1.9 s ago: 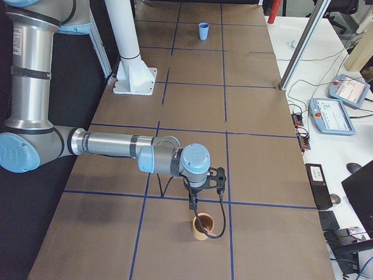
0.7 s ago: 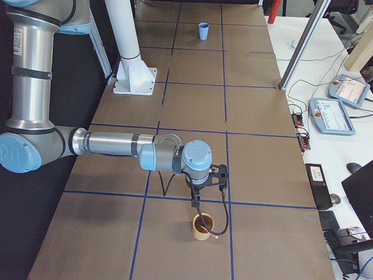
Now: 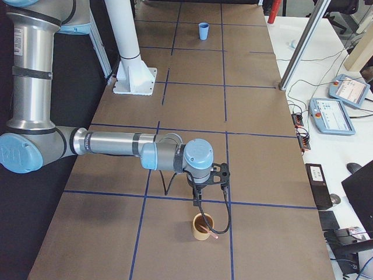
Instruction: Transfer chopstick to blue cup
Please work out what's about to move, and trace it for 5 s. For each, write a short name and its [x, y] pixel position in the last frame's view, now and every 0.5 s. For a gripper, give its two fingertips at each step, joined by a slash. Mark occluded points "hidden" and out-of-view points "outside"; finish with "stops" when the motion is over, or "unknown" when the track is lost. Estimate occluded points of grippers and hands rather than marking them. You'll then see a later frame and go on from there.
blue cup: [203, 32] [203, 32] [203, 32] [203, 32] [203, 32] [203, 32] [203, 32] [204, 34] [205, 38] [205, 43] [204, 50]
robot's left gripper: outside outside [208, 5]/[209, 9] [206, 15]/[207, 20] [204, 20]/[205, 25] [203, 23]/[203, 28] [204, 26]/[204, 30] [204, 27]/[204, 28] [207, 22]/[207, 23] [209, 28]/[209, 28] [204, 53]/[204, 53]
robot's right gripper: [198, 178]/[198, 200] [199, 176]/[198, 197] [199, 175]/[199, 197] [199, 175]/[199, 197] [199, 176]/[199, 197] [199, 175]/[199, 197] [199, 174]/[199, 196] [198, 174]/[198, 195] [199, 173]/[199, 195] [200, 172]/[200, 194] [200, 170]/[200, 191]

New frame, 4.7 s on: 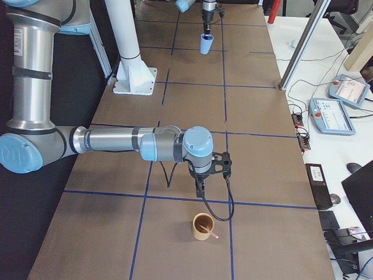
blue cup: [206, 44] [203, 55] [200, 65] [198, 76] stops
robot's left gripper: [206, 38]/[206, 38] [203, 62]/[203, 62] [200, 68]/[200, 69] [198, 71]/[198, 72] [197, 70]/[198, 72] [199, 48]/[201, 54] [199, 27]/[198, 34] [207, 13]/[205, 21] [211, 2]/[208, 10] outside/[211, 3] outside/[211, 3]
robot's right gripper: [201, 171]/[201, 192] [199, 170]/[200, 192] [200, 170]/[199, 191] [200, 170]/[200, 191] [200, 169]/[200, 191] [201, 167]/[201, 189] [196, 177]/[194, 199] [192, 204]/[191, 229] [206, 219]/[204, 244] [213, 223]/[209, 248] [215, 219]/[213, 243]

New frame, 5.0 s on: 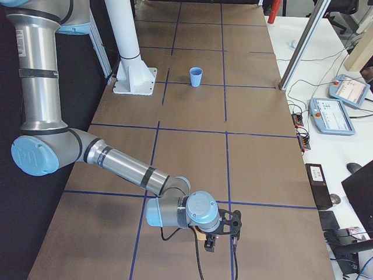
pink chopstick: hidden hidden [208, 231] hidden hidden hidden [250, 113] [234, 94] [216, 73] [204, 61] [200, 63]
robot's right gripper: [215, 219]/[213, 243] [220, 223]/[218, 240] [222, 226]/[222, 228] [223, 221]/[223, 224] [222, 204]/[222, 207] [244, 164]/[244, 167] [262, 112]/[262, 114] [253, 71]/[253, 73] [229, 53]/[229, 54] [211, 52]/[211, 53] [209, 51]/[209, 52]

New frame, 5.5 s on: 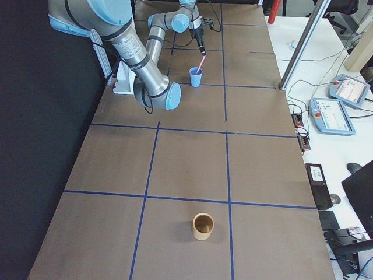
robot's left gripper: outside/[215, 0] outside/[215, 0] outside outside outside outside outside outside outside outside outside
robot's right gripper: [204, 54]/[205, 55] [205, 49]/[207, 57] [213, 57]/[217, 66] [221, 86]/[227, 97] [221, 122]/[227, 138] [218, 150]/[224, 169] [210, 167]/[213, 187] [204, 167]/[203, 188] [203, 169]/[201, 189] stops

